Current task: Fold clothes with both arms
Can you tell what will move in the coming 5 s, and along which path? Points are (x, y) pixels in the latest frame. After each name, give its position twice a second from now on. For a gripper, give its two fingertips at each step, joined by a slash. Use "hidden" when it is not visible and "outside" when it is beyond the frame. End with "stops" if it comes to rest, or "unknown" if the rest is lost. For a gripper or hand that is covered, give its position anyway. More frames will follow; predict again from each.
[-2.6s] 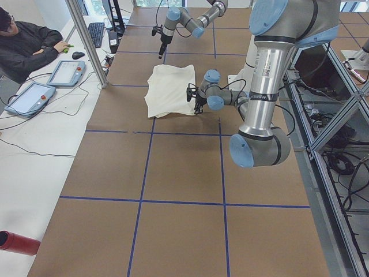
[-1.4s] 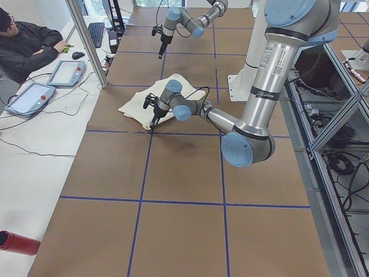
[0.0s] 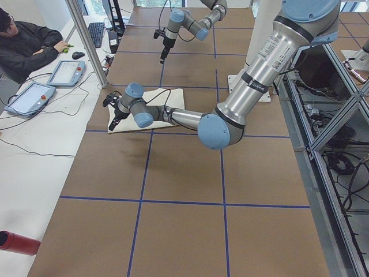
cream garment: (147, 111) (147, 111) (147, 111) (147, 111) (147, 111) (148, 110) (156, 100) (164, 92) (169, 87) (173, 82) (174, 82)
robot's left gripper: (111, 129)/(118, 121) (116, 129)/(125, 118) (118, 130)/(127, 119) (119, 131)/(127, 120) (119, 131)/(127, 120) (119, 131)/(127, 120) (119, 131)/(127, 120) (122, 130)/(130, 119) (123, 129)/(131, 118) (136, 120)/(142, 107) (171, 105)/(173, 91)
robot's right gripper: (161, 64)/(164, 58) (155, 80)/(160, 75) (155, 89)/(159, 84) (158, 92)/(161, 87) (158, 92)/(161, 88) (160, 91)/(160, 90) (161, 86)/(161, 85) (175, 70)/(175, 70) (187, 64)/(187, 64) (189, 63)/(190, 60) (193, 56)/(194, 53)

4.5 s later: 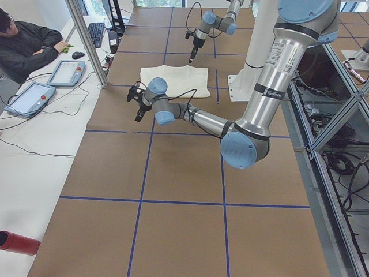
robot's left gripper: (137, 120)/(143, 107) (172, 104)/(173, 91) (198, 100)/(195, 90) (206, 97)/(203, 90) (210, 97)/(207, 90) (210, 97)/(207, 91) (209, 95)/(208, 93) (208, 93)/(208, 93) stops
robot's right gripper: (189, 63)/(190, 60) (193, 55)/(194, 53) (195, 50)/(196, 49) (194, 50)/(196, 48) (194, 50)/(195, 48) (194, 50)/(195, 48) (194, 50)/(195, 48) (191, 52)/(194, 50) (194, 60)/(199, 57) (201, 69)/(207, 66) (202, 72)/(208, 69)

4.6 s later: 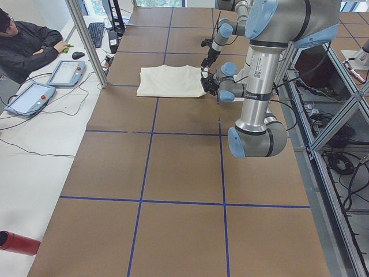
cream garment: (174, 82) (174, 82) (174, 82) (174, 82) (173, 82) (173, 82) (175, 82) (180, 83) (185, 85) (183, 86) (180, 87)
robot's left gripper: (207, 91)/(207, 91) (207, 90)/(207, 90) (207, 90)/(207, 90) (207, 90)/(207, 90) (207, 90)/(207, 90) (207, 90)/(207, 89) (210, 78)/(210, 77) (216, 67)/(216, 66) (211, 70)/(211, 70) (193, 76)/(193, 75) (176, 80)/(176, 80)
robot's right gripper: (202, 70)/(208, 67) (201, 73)/(208, 69) (201, 73)/(207, 70) (202, 75)/(208, 72) (203, 75)/(206, 73) (204, 73)/(204, 73) (204, 68)/(204, 68) (210, 56)/(211, 56) (205, 57)/(205, 57) (187, 61)/(187, 61) (173, 65)/(174, 65)

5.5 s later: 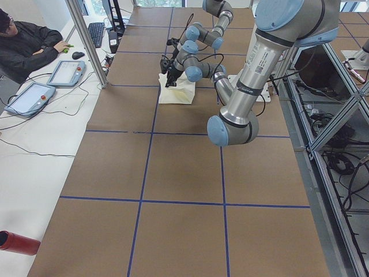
robot's left gripper: (166, 87)/(166, 87) (165, 90)/(165, 90) (165, 91)/(165, 90) (166, 91)/(167, 82) (166, 91)/(168, 80) (167, 90)/(168, 79) (167, 91)/(169, 79) (175, 95)/(176, 83) (182, 95)/(182, 90) (182, 95)/(182, 92) (182, 97)/(182, 97)
robot's right gripper: (168, 70)/(168, 69) (167, 71)/(167, 71) (166, 71)/(168, 71) (167, 74)/(172, 70) (172, 80)/(176, 74) (165, 79)/(169, 71) (153, 69)/(158, 62) (150, 64)/(155, 58) stops

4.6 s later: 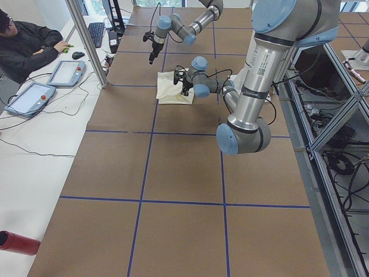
robot's left gripper: (182, 95)/(182, 93) (183, 100)/(183, 99) (185, 105)/(185, 105) (186, 106)/(186, 99) (187, 106)/(188, 97) (190, 104)/(190, 101) (191, 104)/(191, 103) (191, 103)/(191, 102) (191, 99)/(192, 88) (191, 101)/(191, 90) (190, 104)/(191, 93)

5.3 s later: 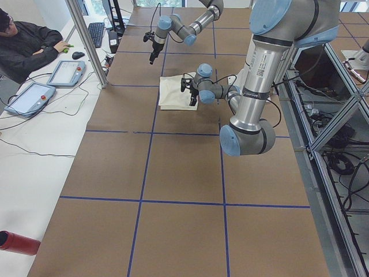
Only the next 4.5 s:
robot's left gripper: (190, 105)/(191, 93) (187, 96)/(189, 84) (178, 91)/(181, 80) (162, 106)/(170, 97) (144, 146)/(159, 135) (158, 191)/(171, 174) (182, 204)/(187, 182) (183, 201)/(188, 181) (183, 205)/(188, 184) (186, 202)/(190, 181)
robot's right gripper: (151, 64)/(156, 57) (151, 64)/(155, 58) (155, 52)/(158, 46) (163, 22)/(163, 16) (174, 3)/outside (193, 1)/outside outside stops

